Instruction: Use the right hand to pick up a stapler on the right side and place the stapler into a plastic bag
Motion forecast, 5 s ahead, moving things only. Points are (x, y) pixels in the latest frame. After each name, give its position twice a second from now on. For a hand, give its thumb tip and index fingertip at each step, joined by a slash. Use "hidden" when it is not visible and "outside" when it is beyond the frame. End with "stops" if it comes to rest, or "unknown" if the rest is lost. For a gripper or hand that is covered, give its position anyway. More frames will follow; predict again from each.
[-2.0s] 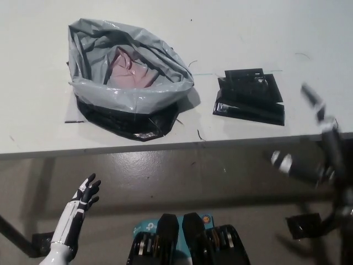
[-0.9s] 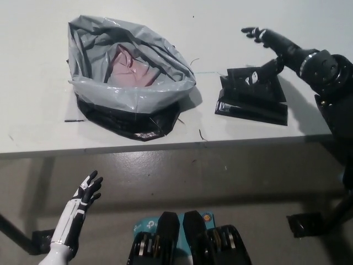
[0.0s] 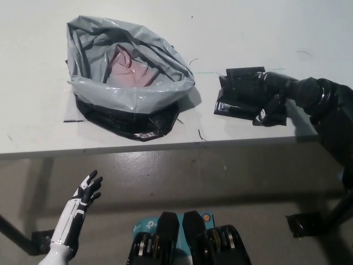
black stapler: (250, 108) (250, 105) (249, 98) (253, 86) (249, 98) (249, 98) (249, 98) (249, 98) (249, 98) (249, 96) (250, 93)
left hand: (92, 184)/(96, 171) (92, 184)/(97, 171) (93, 184)/(97, 169) (93, 181)/(98, 166) (93, 181)/(98, 166) (93, 179)/(99, 163) (90, 182)/(98, 165) stops
right hand: (254, 123)/(248, 79) (254, 118)/(258, 82) (248, 109)/(260, 82) (244, 87)/(260, 73) (259, 70)/(265, 60) (259, 72)/(261, 63) (212, 69)/(221, 19) (214, 87)/(218, 35) (237, 109)/(242, 77) (236, 105)/(243, 79) (237, 92)/(250, 73)

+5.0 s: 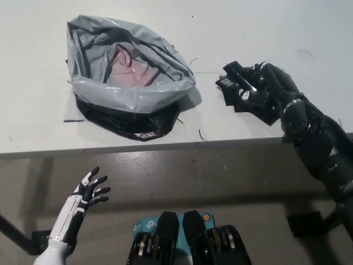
black stapler: (250, 93) (264, 90) (285, 81) (280, 71) (237, 6) (184, 10) (137, 34) (129, 46) (131, 49) (124, 53) (125, 52)
left hand: (90, 185)/(98, 168) (91, 186)/(98, 169) (91, 186)/(98, 169) (90, 186)/(98, 168) (90, 190)/(97, 173) (90, 195)/(98, 177) (97, 201)/(103, 183) (108, 206)/(113, 185) (117, 207)/(121, 183) (122, 205)/(126, 180) (123, 201)/(127, 176)
right hand: (237, 92)/(250, 73) (256, 82)/(261, 68) (285, 67)/(286, 57) (284, 51)/(285, 44) (243, 0)/(242, 0) (185, 0)/(182, 0) (132, 9)/(127, 6) (122, 26)/(118, 19) (124, 29)/(128, 21) (113, 27)/(131, 23) (117, 18)/(143, 10)

